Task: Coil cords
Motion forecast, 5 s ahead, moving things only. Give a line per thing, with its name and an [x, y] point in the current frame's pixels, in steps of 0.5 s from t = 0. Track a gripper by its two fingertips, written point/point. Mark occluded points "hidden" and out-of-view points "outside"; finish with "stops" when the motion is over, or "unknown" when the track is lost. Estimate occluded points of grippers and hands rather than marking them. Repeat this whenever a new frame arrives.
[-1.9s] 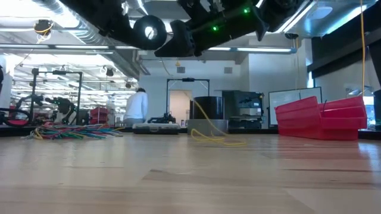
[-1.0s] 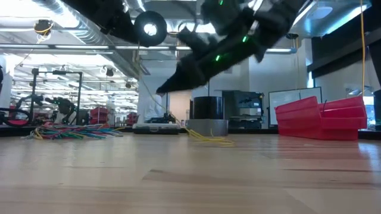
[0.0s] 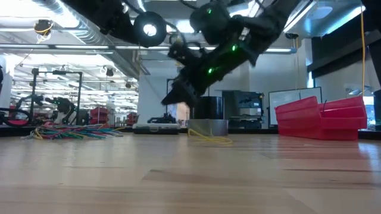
black spool: [149, 30] [149, 41] [152, 50] [165, 47] [167, 38] [156, 24] [161, 18] [160, 20] [156, 18] [155, 18] [155, 22]
yellow cord: [185, 120] [203, 111] [216, 105] [204, 105] [199, 105] [201, 105] [201, 105] [207, 106] [206, 105] [196, 104] [196, 104]
robot's left gripper: [148, 45]/[148, 45] [143, 52]/[143, 52] [147, 64]/[147, 64] [166, 64]/[166, 64] [168, 53]/[168, 53] [152, 36]/[152, 36] [163, 30]/[163, 30] [157, 33]/[157, 33] [156, 33]/[156, 33] [155, 36]/[155, 36] [155, 37]/[155, 37]
robot's right gripper: [164, 103]/[164, 102] [188, 64]/[188, 63] [182, 32]/[182, 32] [168, 19]/[168, 19] [149, 38]/[149, 38] [153, 45]/[153, 45] [146, 45]/[147, 45] [168, 54]/[169, 54] [172, 47]/[177, 39] [170, 77]/[172, 76] [183, 82]/[183, 82]

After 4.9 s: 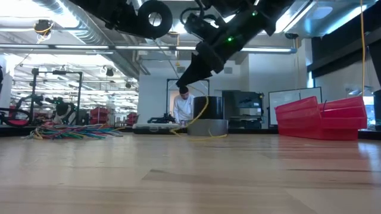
black spool: [155, 19] [158, 33] [161, 47] [165, 53] [170, 44] [175, 36] [175, 25] [174, 13] [172, 7] [169, 10] [167, 11]
yellow cord: [198, 103] [189, 105] [180, 106] [174, 106] [172, 105] [171, 104] [173, 102] [176, 100] [181, 97] [155, 101] [139, 104]
robot's left gripper: [155, 36]/[155, 36] [149, 47]/[149, 47] [150, 65]/[150, 65] [166, 66]/[166, 66] [170, 58]/[170, 58] [174, 50]/[174, 50] [174, 37]/[174, 37] [176, 31]/[176, 31] [175, 31]/[175, 31] [170, 30]/[170, 30] [170, 32]/[170, 32]
robot's right gripper: [179, 85]/[180, 84] [188, 66]/[188, 65] [185, 50]/[185, 50] [158, 37]/[158, 38] [152, 41]/[152, 41] [155, 43]/[155, 43] [166, 49]/[166, 49] [164, 47]/[164, 47] [181, 57]/[183, 53] [211, 63]/[211, 61] [177, 67]/[181, 68]

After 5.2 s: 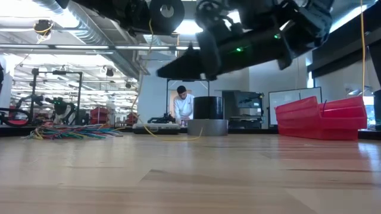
black spool: [167, 12] [167, 11] [155, 14] [144, 25] [146, 45] [161, 49] [171, 36] [168, 21] [165, 14] stops
yellow cord: [138, 104] [138, 104] [158, 102] [178, 102] [179, 102] [161, 98] [144, 98] [159, 98] [153, 96] [150, 95] [147, 95]
robot's left gripper: [169, 32]/[169, 32] [170, 31]/[170, 31] [165, 26]/[165, 26] [146, 41]/[146, 41] [144, 64]/[144, 64] [159, 69]/[159, 69] [173, 49]/[173, 49] [168, 34]/[168, 34] stops
robot's right gripper: [161, 75]/[165, 75] [138, 80]/[142, 80] [160, 82]/[160, 81] [185, 75]/[185, 75] [180, 45]/[180, 45] [160, 28]/[160, 28] [146, 30]/[146, 30] [167, 57]/[167, 57] [183, 57]/[187, 56] [153, 83]/[160, 84] [144, 89]/[149, 89]

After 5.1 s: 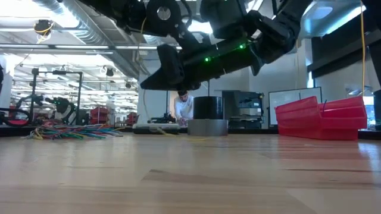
black spool: [164, 14] [161, 17] [146, 32] [148, 48] [162, 51] [172, 49] [173, 43] [173, 36] [173, 25] [173, 20] [171, 21]
yellow cord: [146, 95] [151, 92] [184, 93] [179, 86] [167, 87] [160, 88] [159, 83] [161, 82] [164, 84] [158, 83] [148, 83]
robot's left gripper: [165, 34]/[165, 34] [163, 37]/[163, 37] [148, 49]/[148, 49] [145, 63]/[145, 63] [168, 68]/[168, 68] [174, 59]/[174, 59] [175, 57]/[175, 57] [173, 49]/[173, 49] [175, 37]/[175, 37] [176, 34]/[176, 34] [173, 40]/[173, 40]
robot's right gripper: [144, 86]/[148, 87] [153, 83]/[153, 83] [180, 71]/[181, 71] [173, 34]/[173, 34] [158, 30]/[158, 30] [155, 39]/[155, 39] [154, 24]/[154, 24] [157, 41]/[157, 42] [157, 38]/[157, 38] [163, 52]/[163, 52] [183, 50]/[183, 50]

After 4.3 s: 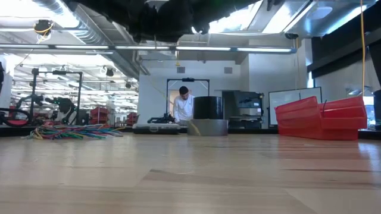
black spool: [174, 19] [172, 20] [169, 22] [168, 22] [168, 21] [168, 20] [168, 19] [168, 20] [162, 20] [155, 18] [156, 27]
yellow cord: [161, 84] [152, 83] [143, 82] [140, 81] [147, 82] [149, 83] [149, 84] [149, 88] [160, 87] [174, 83] [183, 78]
robot's left gripper: [177, 35]/[177, 35] [174, 38]/[174, 38] [170, 42]/[170, 42] [170, 44]/[170, 44] [173, 40]/[173, 40] [172, 40]/[172, 40] [172, 41]/[172, 41] [172, 42]/[172, 42] [172, 40]/[172, 40] [167, 41]/[167, 41] [151, 45]/[151, 45]
robot's right gripper: [154, 37]/[154, 37] [175, 50]/[175, 50] [194, 57]/[196, 54] [181, 76]/[186, 74] [151, 86]/[158, 87] [138, 87]/[145, 87] [161, 112]/[164, 109] [149, 101]/[154, 102] [144, 94]/[151, 98] [161, 106]/[162, 106] [188, 82]/[188, 82]

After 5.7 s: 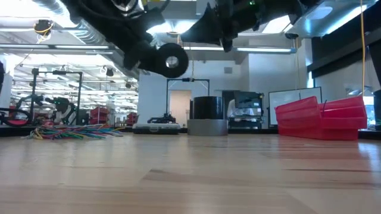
black spool: [171, 61] [177, 51] [183, 42] [182, 34] [179, 32] [176, 35] [173, 35] [173, 34] [171, 31] [169, 27] [169, 28]
yellow cord: [190, 67] [185, 71] [179, 75] [185, 74] [195, 69] [197, 65] [190, 67] [182, 72] [179, 68] [177, 65] [177, 65]
robot's left gripper: [171, 74]/[171, 74] [187, 69]/[187, 69] [189, 55]/[189, 55] [183, 42]/[183, 42] [179, 47]/[179, 47] [177, 51]/[177, 51] [175, 54]/[175, 54] [175, 52]/[175, 52] [173, 37]/[173, 37] [173, 38]/[173, 38] [167, 40]/[166, 42]
robot's right gripper: [182, 40]/[183, 40] [168, 41]/[169, 42] [166, 54]/[166, 54] [174, 63]/[174, 63] [188, 65]/[188, 65] [190, 68]/[191, 68] [215, 67]/[216, 67] [203, 56]/[203, 58] [187, 15]/[188, 16] [179, 25]/[180, 25] [186, 32]/[186, 31]

